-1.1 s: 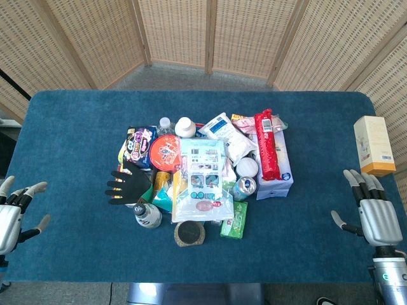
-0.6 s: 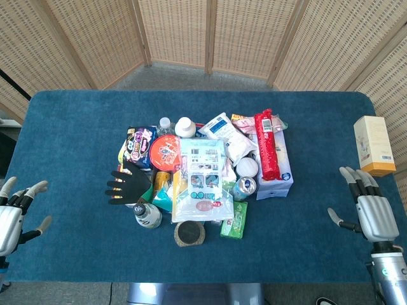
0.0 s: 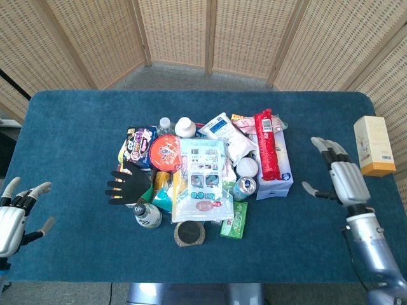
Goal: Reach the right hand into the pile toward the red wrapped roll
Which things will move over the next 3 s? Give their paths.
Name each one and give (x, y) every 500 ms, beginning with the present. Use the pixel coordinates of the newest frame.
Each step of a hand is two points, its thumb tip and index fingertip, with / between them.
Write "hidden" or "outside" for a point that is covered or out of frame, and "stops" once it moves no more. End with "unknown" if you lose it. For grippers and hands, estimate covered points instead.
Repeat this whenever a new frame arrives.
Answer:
left robot hand: (53, 219)/(50, 183) (52, 220)/(49, 184) (49, 220)/(45, 184) (48, 220)/(43, 184) (47, 220)/(42, 184) (46, 220)/(42, 184) (44, 220)/(38, 185)
right robot hand: (303, 182)/(312, 139) (273, 174)/(280, 130) (258, 169)/(263, 123) (257, 166)/(258, 119) (258, 159)/(269, 119) (262, 158)/(276, 126) (258, 159)/(271, 126)

